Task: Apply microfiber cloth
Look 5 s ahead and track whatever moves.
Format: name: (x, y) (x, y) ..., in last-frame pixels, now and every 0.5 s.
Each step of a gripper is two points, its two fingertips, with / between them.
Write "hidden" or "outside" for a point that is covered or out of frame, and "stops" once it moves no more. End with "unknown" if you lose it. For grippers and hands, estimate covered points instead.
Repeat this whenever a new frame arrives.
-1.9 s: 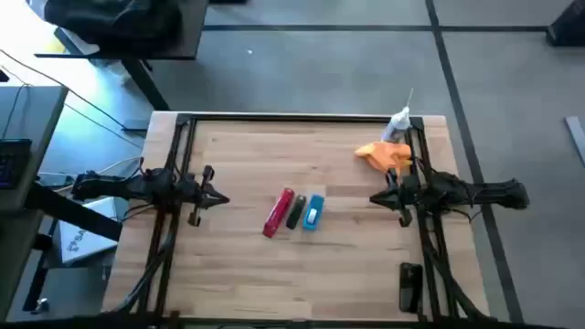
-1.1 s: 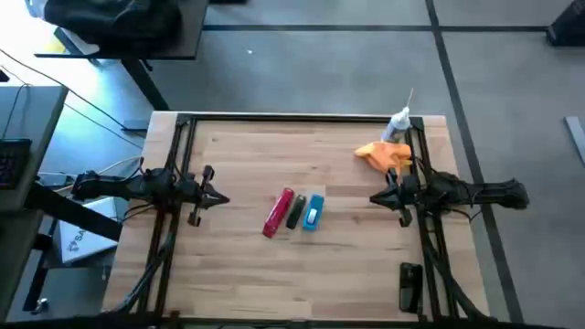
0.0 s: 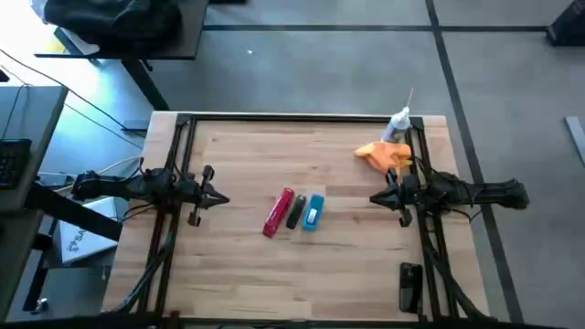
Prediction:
left gripper: (229, 199)/(229, 201) (229, 199)/(229, 201) (230, 197)/(230, 199) (228, 189)/(228, 191) (222, 172)/(223, 174) (217, 154)/(218, 157) (220, 146)/(222, 151) (216, 143)/(218, 149) (213, 141)/(216, 146) stops
right gripper: (369, 198)/(370, 200) (369, 198)/(370, 200) (370, 189)/(370, 192) (372, 176)/(372, 179) (378, 160)/(377, 163) (383, 144)/(381, 147) (393, 126)/(387, 131) (400, 122)/(384, 129) (402, 121)/(386, 124) (403, 121)/(388, 120) (397, 123)/(385, 124)

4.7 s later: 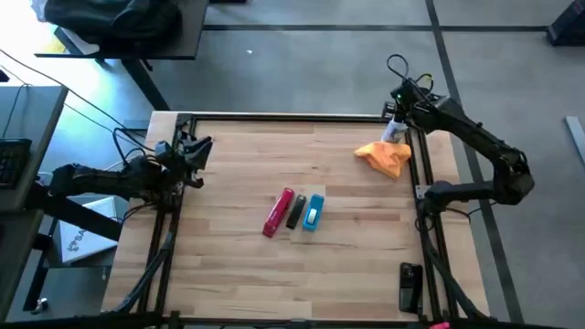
white spray bottle: (396, 126) (386, 132) (376, 138) (366, 143) (356, 171) (347, 199) (341, 219) (340, 227) stops
left gripper: (210, 137)/(213, 142) (219, 140)/(222, 146) (228, 144)/(230, 150) (237, 147)/(239, 154) (238, 147)/(240, 154) (240, 148)/(241, 154) (243, 149)/(245, 155) (250, 150)/(252, 155) (250, 149)/(252, 155) (250, 148)/(251, 154) (249, 159)/(250, 166)
right gripper: (404, 121)/(389, 118) (393, 125)/(382, 129) (382, 130)/(375, 140) (371, 134)/(367, 151) (361, 161)/(360, 178) (351, 188)/(353, 205) (343, 208)/(348, 224) (339, 217)/(346, 232) (342, 217)/(348, 231) (340, 216)/(347, 232) (348, 223)/(356, 240)

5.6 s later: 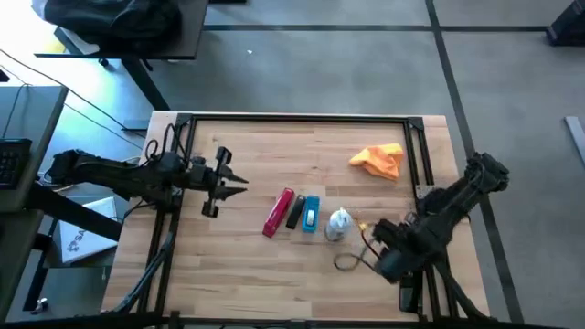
black smartphone: (410, 288) (410, 288) (401, 286) (392, 285) (381, 283) (372, 282) (350, 276) (331, 267) stops
left gripper: (249, 182)/(247, 189) (252, 207)/(249, 214) (250, 231)/(247, 238) (248, 255)/(245, 262) (252, 273)/(249, 280) (261, 280)/(258, 287) (267, 277)/(265, 284) (274, 269)/(273, 275) (284, 267)/(283, 274) (291, 268)/(291, 275) (296, 264)/(296, 272)
right gripper: (367, 237)/(377, 253) (402, 266)/(411, 277) (398, 268)/(406, 277) (395, 270)/(401, 278) (388, 271)/(393, 278) (380, 274)/(385, 281) (354, 269)/(358, 276) (334, 268)/(337, 276) (331, 268)/(333, 276) (327, 262)/(329, 271) (326, 263)/(329, 273)

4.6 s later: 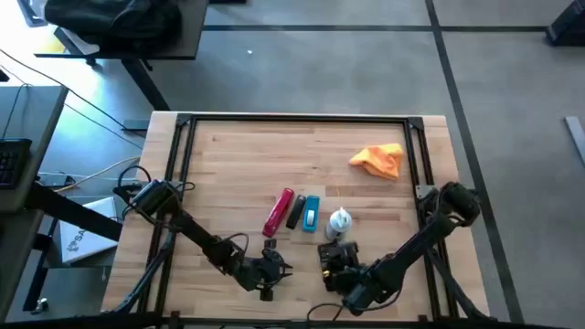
black smartphone: (332, 267) (327, 267) (323, 267) (321, 267) (319, 267) (318, 269) (317, 268) stops
right gripper: (326, 262)/(329, 271) (326, 263)/(329, 274) (324, 263)/(328, 275) (317, 262)/(323, 273) (316, 263)/(323, 273) (317, 265)/(323, 274) (324, 265)/(330, 275) (319, 264)/(325, 275) (315, 265)/(320, 275) stops

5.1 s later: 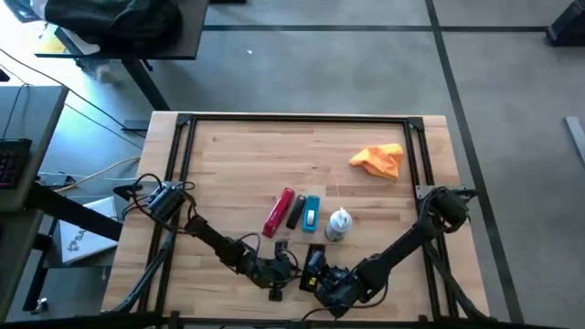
black smartphone: (313, 268) (308, 267) (292, 263) (280, 269) (268, 273) (262, 270) (260, 267) (259, 264) (258, 255) (257, 226) (264, 190)
left gripper: (301, 270)/(300, 277) (292, 276)/(290, 283) (266, 260)/(265, 266) (265, 260)/(264, 274) (263, 260)/(260, 280) (256, 259)/(251, 279) (259, 260)/(256, 274) (262, 260)/(260, 269) (263, 252)/(262, 256) (266, 220)/(266, 224) (276, 178)/(276, 182)
right gripper: (311, 266)/(316, 273) (304, 267)/(309, 273) (287, 265)/(290, 271) (275, 268)/(277, 273) (265, 269)/(265, 275) (263, 266)/(263, 272) (262, 263)/(261, 269) (262, 259)/(261, 268) (280, 247)/(278, 259) (319, 230)/(320, 240) (346, 218)/(350, 228)

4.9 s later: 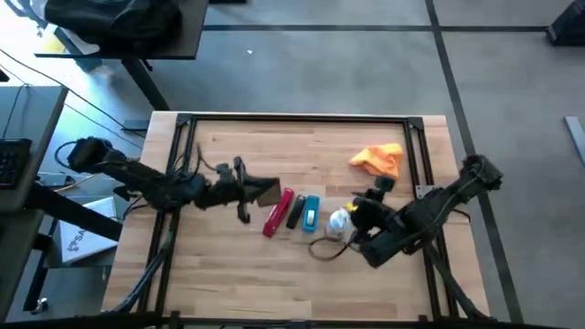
black smartphone: (261, 193) (278, 178) (296, 163) (313, 153) (323, 151) (325, 155) (322, 160) (314, 164) (311, 165) (312, 163) (319, 161)
left gripper: (272, 181)/(272, 186) (290, 165)/(290, 170) (308, 150)/(307, 155) (325, 140)/(324, 144) (334, 137)/(333, 142) (337, 140)/(336, 145) (335, 144)/(334, 148) (328, 148)/(327, 152) (322, 148)/(322, 153) (322, 146)/(321, 151) (332, 145)/(331, 149)
right gripper: (346, 219)/(350, 229) (346, 213)/(350, 222) (347, 207)/(350, 215) (346, 191)/(348, 198) (344, 188)/(346, 195) (340, 197)/(341, 202) (336, 205)/(337, 209) stops

